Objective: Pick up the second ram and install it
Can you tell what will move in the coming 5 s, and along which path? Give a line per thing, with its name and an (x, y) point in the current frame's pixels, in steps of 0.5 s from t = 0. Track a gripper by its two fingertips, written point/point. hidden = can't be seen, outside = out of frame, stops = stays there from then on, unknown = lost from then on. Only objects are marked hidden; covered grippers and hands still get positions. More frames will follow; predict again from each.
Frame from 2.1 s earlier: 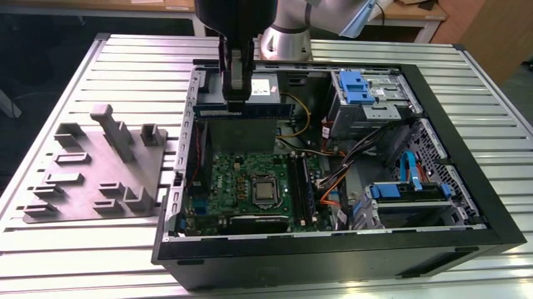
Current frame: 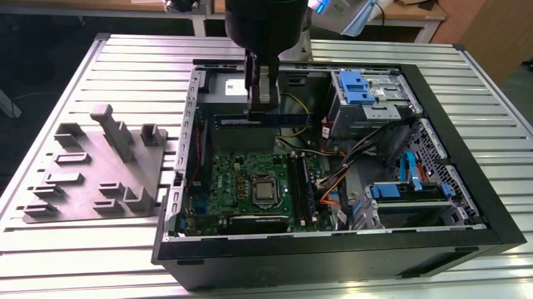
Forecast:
blue RAM stick: (262, 120) (264, 124) (265, 127) (267, 130) (267, 133) (267, 136) (267, 140) (266, 143) (266, 146) (266, 149) (266, 151)
gripper: (259, 126)/(259, 127) (261, 128)/(261, 129) (263, 131)/(263, 132) (265, 134)/(265, 135) (265, 136)/(265, 137) (265, 140)/(265, 141) (265, 144)/(265, 145) (265, 148)/(265, 148) (265, 151)/(265, 152) (265, 154)/(265, 155) (265, 156)/(265, 156)

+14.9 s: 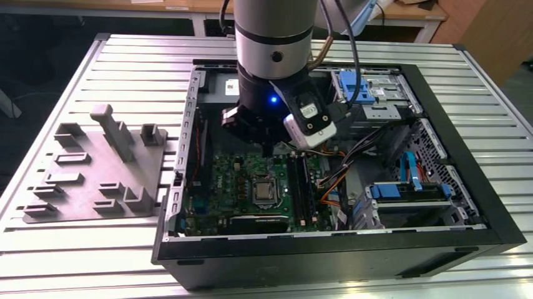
blue RAM stick: (267, 156) (267, 156) (268, 156) (272, 157) (279, 157) (287, 158) (293, 159) (297, 160) (299, 162) (300, 164) (302, 167)
gripper: (273, 160)/(272, 160) (273, 159)/(272, 159) (273, 159)/(272, 159) (277, 159)/(276, 159) (284, 160)/(284, 160) (292, 160)/(291, 160) (298, 160)/(298, 160) (301, 162)/(300, 162) (302, 164)/(301, 164) (303, 165)/(302, 165) (306, 166)/(305, 166)

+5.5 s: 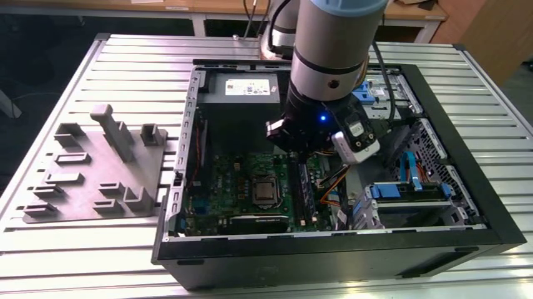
blue RAM stick: (303, 169) (303, 170) (303, 172) (302, 173) (302, 175) (302, 175) (302, 176) (301, 176) (301, 177) stops
gripper: (307, 165)/(306, 165) (307, 167)/(306, 167) (307, 169)/(306, 169) (306, 170)/(306, 170) (306, 170)/(305, 170) (306, 171)/(305, 171) (306, 172)/(305, 172) (306, 172)/(305, 172) (306, 173)/(305, 173) stops

